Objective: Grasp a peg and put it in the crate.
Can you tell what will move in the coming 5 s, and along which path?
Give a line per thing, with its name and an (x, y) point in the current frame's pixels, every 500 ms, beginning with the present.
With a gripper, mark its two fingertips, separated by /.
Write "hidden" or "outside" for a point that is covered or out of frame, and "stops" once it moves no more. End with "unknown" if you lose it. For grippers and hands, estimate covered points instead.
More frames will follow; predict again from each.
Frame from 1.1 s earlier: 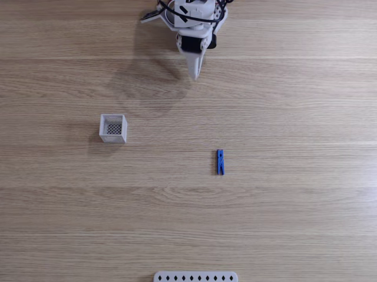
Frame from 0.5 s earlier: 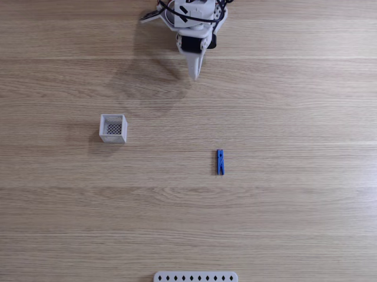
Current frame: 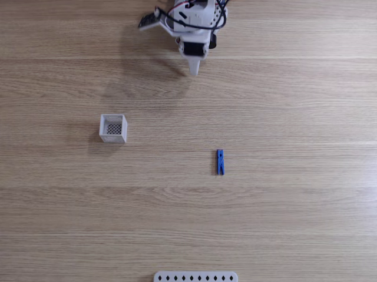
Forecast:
blue clothes peg: (220, 162) (220, 162) (220, 162) (220, 162) (220, 162) hidden hidden hidden (183, 160) (103, 109) (106, 119)
gripper: (196, 74)/(196, 74) (191, 97)/(191, 97) (191, 132)/(191, 132) (203, 155)/(217, 156) (213, 149)/(227, 150) (214, 146)/(227, 147) (216, 153)/(229, 154) (216, 153)/(219, 154) (185, 154)/(188, 155) (113, 110)/(115, 111) (115, 115)/(117, 116)

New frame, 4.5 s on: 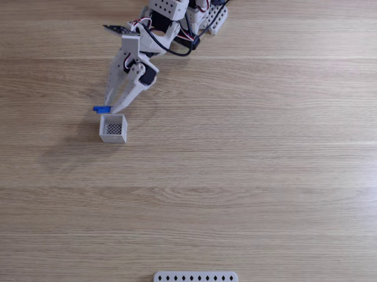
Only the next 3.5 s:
blue clothes peg: (103, 109) (106, 119) (108, 129) stops
gripper: (113, 110)/(115, 111) (115, 115)/(117, 116) (112, 119)/(118, 123) (116, 119)/(116, 119) (170, 111)/(170, 111) (202, 85)/(202, 86) (202, 81)/(202, 82) unknown

